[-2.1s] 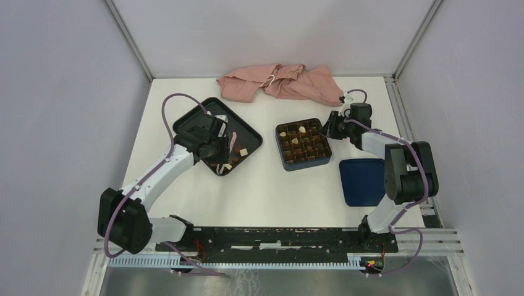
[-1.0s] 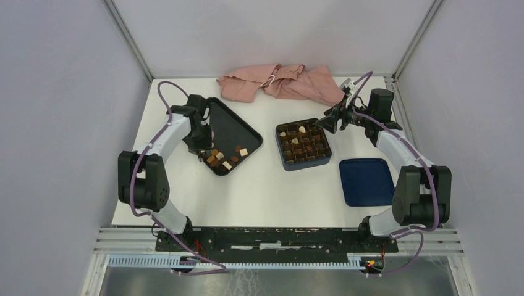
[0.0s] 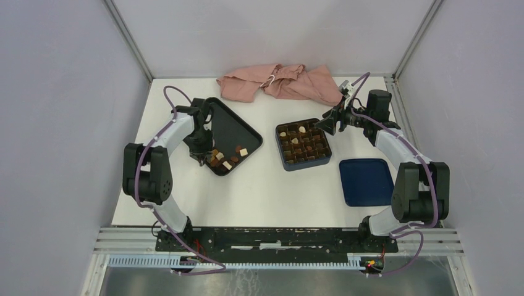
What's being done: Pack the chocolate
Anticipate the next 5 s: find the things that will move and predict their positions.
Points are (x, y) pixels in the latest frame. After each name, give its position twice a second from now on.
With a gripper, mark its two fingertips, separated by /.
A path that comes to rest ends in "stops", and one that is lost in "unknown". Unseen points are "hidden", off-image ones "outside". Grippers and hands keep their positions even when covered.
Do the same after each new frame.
pink-tipped tongs: (206, 148) (207, 149) (208, 149) (207, 148) (206, 145) (215, 144) (230, 144) (238, 146) (241, 148) (247, 148) (251, 148)
white chocolate piece: hidden hidden hidden hidden hidden hidden (241, 131) (250, 132) (253, 134) (259, 134) (263, 133)
robot's left gripper: (201, 162)/(209, 161) (204, 163)/(211, 163) (206, 164)/(212, 164) (206, 162)/(210, 162) (204, 155)/(209, 155) (207, 156)/(212, 155) (231, 154)/(235, 154) (239, 155)/(243, 155) (241, 156)/(245, 156) (247, 159)/(251, 159) (252, 157)/(256, 157)
robot's right gripper: (315, 124)/(323, 115) (315, 124)/(323, 115) (315, 124)/(323, 115) (315, 125)/(322, 116) (316, 125)/(322, 116) (319, 124)/(329, 113) (319, 126)/(328, 117) (319, 127)/(326, 125) (318, 125)/(320, 124) (319, 120)/(320, 119) (313, 110)/(317, 108)

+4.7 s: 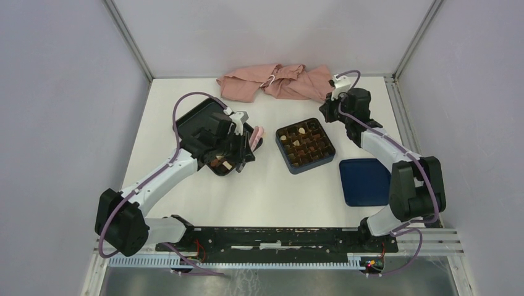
blue compartment chocolate box: (305, 146) (305, 146) (305, 146) (306, 145) (307, 141) (303, 139) (302, 145) (298, 158) stops
pink-tipped tongs: (250, 148) (251, 149) (252, 150) (252, 150) (253, 150) (254, 154) (260, 164) (268, 173) (272, 174) (273, 173) (271, 167)
white chocolate piece: (262, 133) (263, 133) (264, 134) (265, 134) (266, 135) (269, 139) (275, 151) (284, 163) (286, 167) stops
robot's left gripper: (250, 158)/(254, 158) (252, 158)/(256, 159) (252, 160)/(256, 161) (252, 160)/(256, 161) (253, 160)/(257, 161) (253, 162)/(257, 164) (258, 172)/(262, 174) (266, 183)/(269, 185) (268, 184)/(272, 186) stops
robot's right gripper: (320, 108)/(320, 108) (311, 118)/(318, 114) (314, 124)/(322, 119) (318, 122)/(319, 121) (320, 119)/(320, 119) (314, 108)/(314, 108) (310, 116)/(310, 116) (303, 130)/(303, 130) stops

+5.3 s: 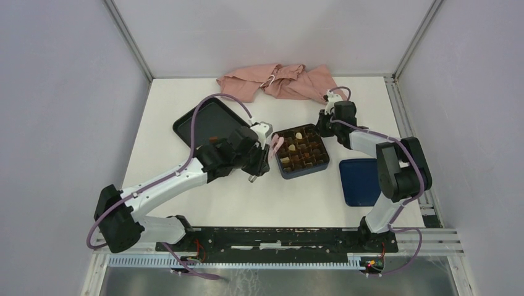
pink-tipped tongs: (267, 157) (237, 153) (217, 148) (210, 143) (210, 141) (210, 142) (210, 143) (211, 145) (211, 146) (212, 146) (217, 146)
robot's left gripper: (263, 166)/(268, 168) (236, 160)/(241, 161) (210, 158)/(216, 158) (206, 152)/(214, 152) (204, 152)/(212, 151) (204, 154)/(212, 154) (205, 155)/(214, 154) (206, 157)/(214, 156) (207, 157)/(214, 156) (209, 155)/(215, 155) (214, 156)/(220, 155)
robot's right gripper: (315, 128)/(316, 128) (316, 128)/(326, 127) (316, 111)/(329, 100) (307, 128)/(315, 113) (307, 134)/(314, 119) (307, 134)/(314, 119) (307, 135)/(313, 119) (306, 135)/(313, 120) (306, 136)/(312, 121) (313, 133)/(325, 115) (318, 128)/(325, 123)

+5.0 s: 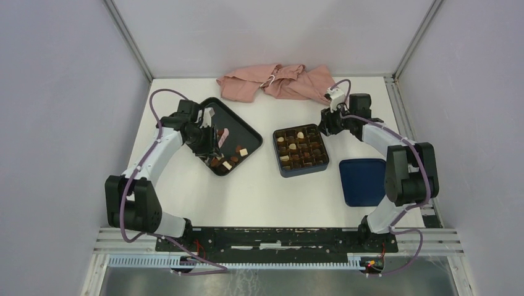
blue compartment chocolate box: (300, 150) (300, 150) (300, 150) (302, 144) (304, 138) (304, 138) (304, 138) (304, 138) (303, 139) (302, 140) (306, 142)
pink-tipped tongs: (217, 146) (218, 150) (219, 150) (233, 150) (248, 152) (269, 161) (279, 167) (281, 168) (280, 168) (280, 168) (278, 160)
white chocolate piece: (284, 159) (284, 159) (284, 159) (286, 152) (287, 146) (287, 146) hidden hidden hidden hidden (291, 151)
brown chocolate piece: (221, 132) (223, 135) (224, 134) (240, 135) (257, 137) (278, 147) hidden hidden hidden hidden (293, 164)
robot's left gripper: (214, 156)/(221, 155) (215, 160)/(222, 160) (217, 160)/(223, 159) (228, 161)/(234, 161) (245, 160)/(251, 161) (265, 172)/(271, 175) (275, 174)/(281, 177) (273, 175)/(280, 178) (272, 176)/(279, 179) (271, 176)/(279, 179) (272, 169)/(279, 171)
robot's right gripper: (318, 128)/(325, 124) (316, 129)/(321, 127) (318, 126)/(318, 126) (323, 124)/(323, 124) (325, 113)/(325, 113) stops

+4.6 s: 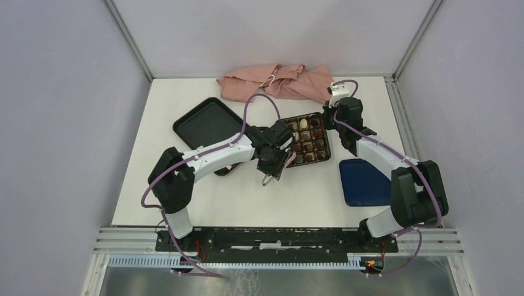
blue compartment chocolate box: (302, 140) (308, 142) (307, 140) (309, 139) (309, 141) (305, 149) stops
pink-tipped tongs: (280, 168) (277, 158) (258, 152) (255, 150) (256, 150) (256, 155) (259, 157) (220, 151) (188, 155) (175, 158) (174, 158)
robot's left gripper: (271, 175)/(279, 179) (270, 165)/(277, 168) (250, 158)/(258, 160) (248, 157)/(256, 159) (249, 157)/(257, 159) (248, 162)/(256, 164) (256, 164)/(264, 166) (222, 162)/(229, 161) (182, 166)/(188, 161) (179, 167)/(185, 161) (177, 168)/(184, 161)
robot's right gripper: (323, 115)/(323, 115) (326, 117)/(326, 117) (326, 113)/(326, 113) (328, 111)/(328, 111) (325, 113)/(325, 113) (320, 125)/(320, 124) (321, 112)/(337, 101) (314, 127)/(325, 109) (312, 139)/(321, 122) stops

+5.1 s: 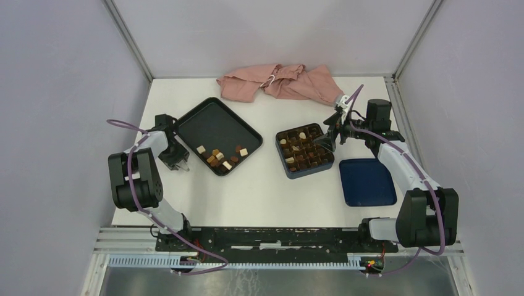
dark blue square lid: (367, 182) (367, 182) (367, 182) (367, 182) (367, 182) (367, 182) (365, 175) (367, 168) (370, 165) (368, 144) (348, 121)
robot's left gripper: (177, 168)/(185, 161) (176, 169)/(185, 161) (180, 146)/(195, 133) (194, 122)/(206, 117) (228, 135)/(239, 136) (234, 140)/(245, 139) (235, 140)/(247, 139) (235, 140)/(247, 140) (238, 140)/(249, 140) (256, 145)/(267, 157) (270, 137)/(281, 162)
robot's right gripper: (315, 140)/(323, 122) (315, 140)/(324, 123) (319, 138)/(329, 119) (327, 132)/(340, 113) (340, 165)/(348, 158) (336, 172)/(342, 167) (344, 168)/(345, 168) (348, 160)/(349, 159) (350, 159)/(350, 159) (356, 143)/(356, 143) (338, 121)/(338, 121)

